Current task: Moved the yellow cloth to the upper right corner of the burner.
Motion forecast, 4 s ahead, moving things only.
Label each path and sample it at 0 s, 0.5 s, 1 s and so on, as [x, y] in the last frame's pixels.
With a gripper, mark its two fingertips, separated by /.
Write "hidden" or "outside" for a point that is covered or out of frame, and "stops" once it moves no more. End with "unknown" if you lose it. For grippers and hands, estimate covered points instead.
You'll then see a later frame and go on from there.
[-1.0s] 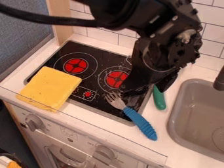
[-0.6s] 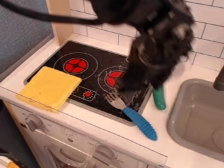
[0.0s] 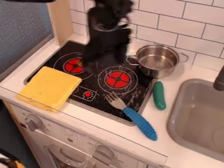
yellow cloth: [49, 88] [49, 88] [49, 88] [50, 86] [53, 78] [63, 65] [77, 52] [80, 51] [86, 55]
black robot gripper: [96, 74]/[121, 63] [62, 86]/[85, 73] [49, 92]/[71, 79] [51, 97]/[70, 85] [55, 88]/[74, 76] [65, 73]/[82, 63] [78, 60]/[95, 51] [82, 59]/[98, 50] [87, 49]/[104, 39]

